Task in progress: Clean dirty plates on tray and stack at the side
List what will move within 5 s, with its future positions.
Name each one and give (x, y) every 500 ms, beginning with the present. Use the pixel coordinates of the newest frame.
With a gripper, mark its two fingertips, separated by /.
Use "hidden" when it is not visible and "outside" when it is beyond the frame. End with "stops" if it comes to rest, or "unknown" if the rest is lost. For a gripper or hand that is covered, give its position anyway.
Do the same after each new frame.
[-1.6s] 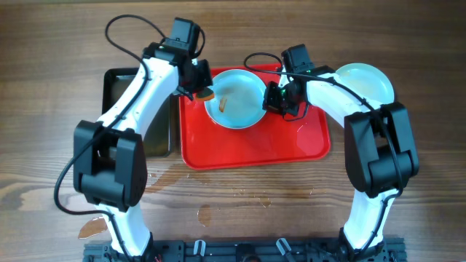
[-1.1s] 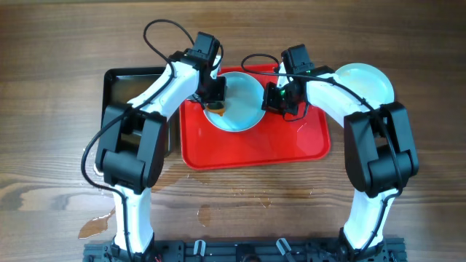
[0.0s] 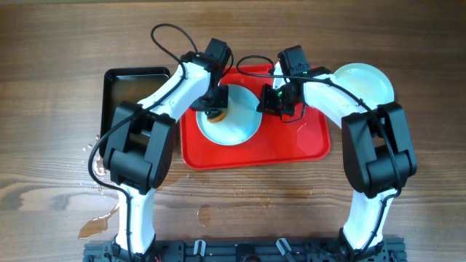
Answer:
light blue plate: (229, 115) (229, 107) (229, 102) (229, 103) (229, 104) (229, 105) (228, 107) (228, 106) (228, 112) (228, 107) (228, 105)
orange and green sponge: (216, 114) (226, 109) (232, 106) (233, 105) (234, 104) (238, 108) (246, 113) (235, 108) (217, 118) (228, 122) (217, 102)
robot's left gripper: (213, 108)/(213, 108) (241, 115)/(241, 115) (210, 98)/(210, 98) (225, 113)/(225, 113) (247, 96)/(247, 96) (209, 108)/(209, 108) (242, 123)/(243, 123) (237, 95)/(237, 95) (199, 113)/(199, 113) (241, 124)/(241, 124) (213, 100)/(213, 100)
robot's right gripper: (259, 109)/(259, 109) (259, 109)/(260, 109) (259, 108)/(259, 108) (260, 107)/(261, 107) (260, 107)/(260, 107) (258, 108)/(258, 108) (259, 108)/(259, 108) (259, 108)/(259, 108) (257, 109)/(257, 109) (259, 107)/(259, 108) (253, 101)/(263, 104)

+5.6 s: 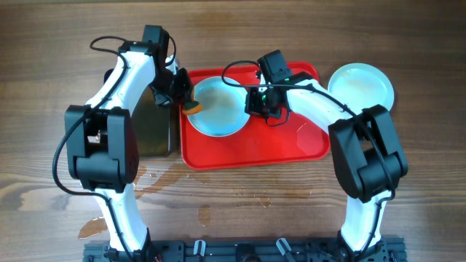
light blue plate: (218, 106) (244, 93) (271, 79) (294, 67) (290, 89) (348, 86) (359, 90) stops
orange and green sponge: (191, 104) (191, 104) (190, 105) (190, 105) (190, 105) (193, 104) (195, 105) (161, 99) (144, 109) (142, 117) (141, 122)
robot's left gripper: (190, 100)/(190, 100) (189, 100)/(189, 100) (189, 100)/(189, 100) (189, 100)/(189, 100) (189, 100)/(189, 100) (190, 99)/(190, 99) (195, 99)/(195, 99) (152, 91)/(152, 91) (145, 116)/(147, 115) (122, 108)/(155, 94) (107, 80)/(145, 62)
robot's right gripper: (249, 111)/(249, 111) (300, 95)/(301, 95) (320, 86)/(320, 86) (314, 76)/(315, 76) (309, 86)/(309, 86) (393, 94)/(393, 95) (384, 109)/(387, 111) (361, 84)/(381, 97) (325, 79)/(358, 91) (326, 83)/(360, 95) (374, 89)/(422, 93)

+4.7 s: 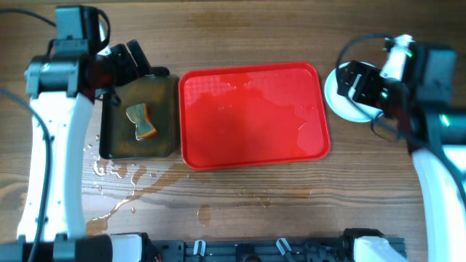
robot's left gripper: (107, 80)/(145, 62) (107, 80)/(145, 62) (107, 80)/(145, 62) (107, 80)/(145, 62) (107, 80)/(145, 62) (107, 80)/(145, 62) (97, 114)/(137, 97) (90, 143)/(130, 132) (102, 138)/(141, 132) (112, 140)/(151, 137) (112, 140)/(151, 138)
robot's right gripper: (342, 72)/(380, 83) (376, 116)/(423, 121) (366, 97)/(410, 101) (330, 132)/(369, 125) (323, 137)/(360, 130) stops

